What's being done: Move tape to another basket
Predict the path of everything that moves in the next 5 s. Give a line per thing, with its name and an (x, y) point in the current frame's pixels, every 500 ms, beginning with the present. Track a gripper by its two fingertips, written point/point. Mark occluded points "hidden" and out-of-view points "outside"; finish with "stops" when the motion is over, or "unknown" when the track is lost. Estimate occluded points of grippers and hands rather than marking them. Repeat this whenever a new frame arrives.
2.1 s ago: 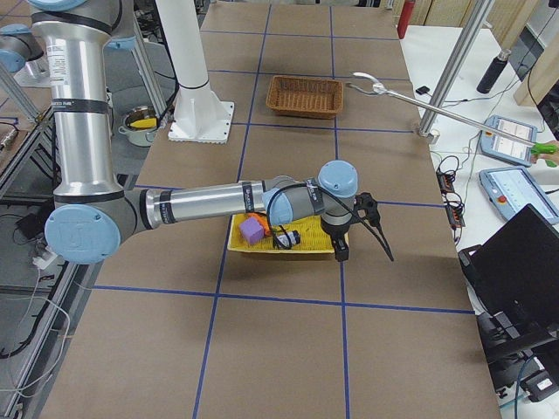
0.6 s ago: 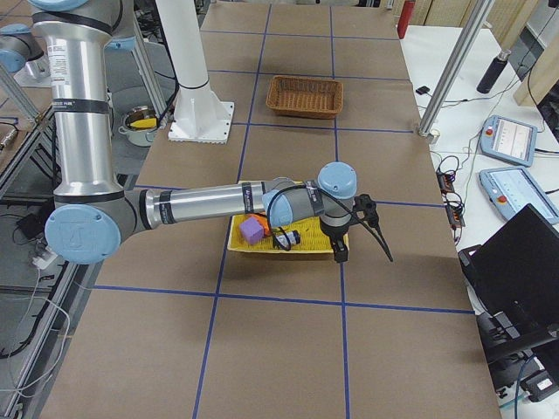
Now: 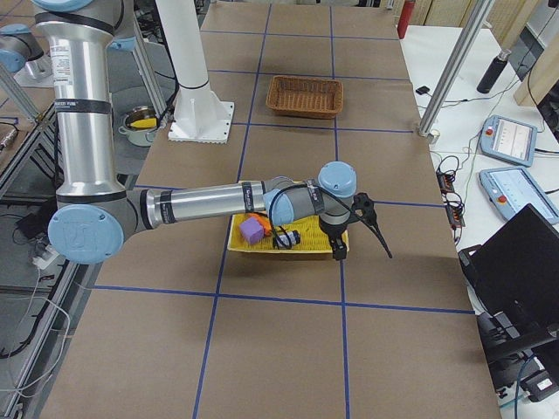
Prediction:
yellow tape roll: hidden hidden hidden hidden (297, 205) (298, 204) (298, 202) (301, 185) (306, 148) (311, 112) (308, 101)
robot's left gripper: outside/(316, 3) outside/(316, 3) outside/(316, 3) outside/(316, 3) outside/(316, 4) outside/(316, 4) outside/(316, 4) outside/(316, 4) (323, 4)/(320, 9) (327, 19)/(328, 19) (323, 32)/(326, 27)
robot's right gripper: (326, 229)/(336, 255) (325, 226)/(335, 251) (318, 214)/(329, 237) (305, 199)/(318, 219) (299, 201)/(311, 218) (297, 206)/(307, 221) (299, 210)/(301, 214) (312, 190)/(315, 195) (319, 151)/(321, 157) (317, 126)/(318, 131) (314, 112)/(315, 117)

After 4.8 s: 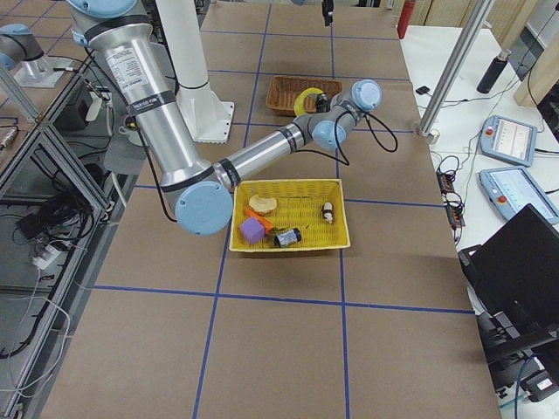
yellow tape roll: (308, 103) (308, 97) (308, 91) (310, 86) (312, 80) (315, 75) (318, 70) (319, 66) (320, 63) stops
robot's left gripper: (325, 27)/(328, 24) (318, 44)/(323, 35) (306, 58)/(312, 42) (293, 64)/(298, 44) (284, 72)/(290, 50) (291, 72)/(297, 49) (301, 66)/(307, 40) (309, 62)/(315, 36) (313, 57)/(318, 30) stops
robot's right gripper: (314, 116)/(316, 121) (315, 105)/(316, 110) (313, 100)/(314, 106) (310, 97)/(310, 103) (311, 93)/(311, 98) (314, 85)/(313, 91) (317, 82)/(316, 88) (320, 75)/(318, 81) (317, 75)/(316, 81) stops

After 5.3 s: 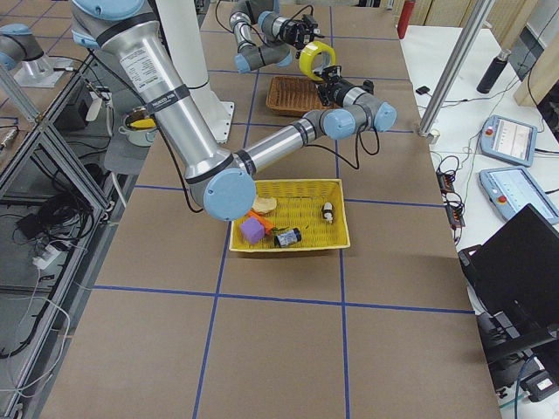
yellow tape roll: (317, 61) (316, 60) (315, 62) (314, 65) (312, 68) (314, 77) (314, 84) (309, 80) (305, 75) (302, 77) (302, 86)
robot's left gripper: (318, 52)/(321, 36) (319, 48)/(321, 41) (319, 47)/(320, 41) (312, 42)/(314, 36) (311, 56)/(312, 50) (314, 70)/(314, 65) (313, 82)/(314, 79) (306, 78)/(306, 78) (304, 73)/(305, 74) (300, 84)/(300, 86) (300, 94)/(300, 97)
robot's right gripper: (314, 72)/(313, 78) (316, 70)/(313, 79) (320, 62)/(313, 85) (322, 62)/(315, 88) (323, 73)/(322, 99) (326, 96)/(329, 115) (330, 113)/(335, 131) (330, 120)/(336, 137) (332, 125)/(338, 143) (333, 137)/(340, 154) (335, 148)/(342, 166)

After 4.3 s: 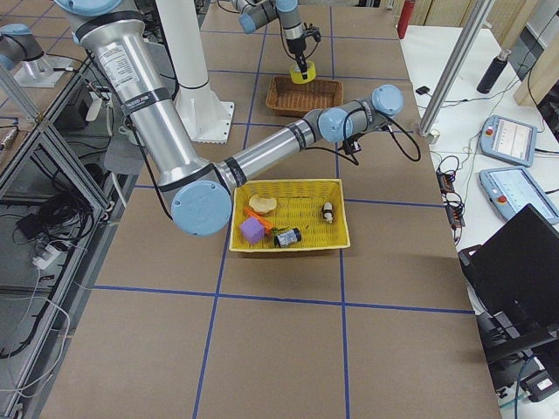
yellow tape roll: (302, 72) (302, 81) (301, 90) (303, 95) stops
robot's left gripper: (302, 77)/(303, 79) (300, 90)/(300, 93) (300, 96)/(301, 99) (302, 101)/(302, 104) (302, 94)/(304, 101) (308, 48)/(309, 58) (325, 9)/(321, 19) outside outside stops
robot's right gripper: (332, 130)/(339, 148) (335, 142)/(342, 160) (334, 155)/(340, 175) (332, 161)/(340, 184) (332, 161)/(339, 185) (333, 162)/(340, 186) (335, 184)/(339, 208) (326, 203)/(327, 230) stops

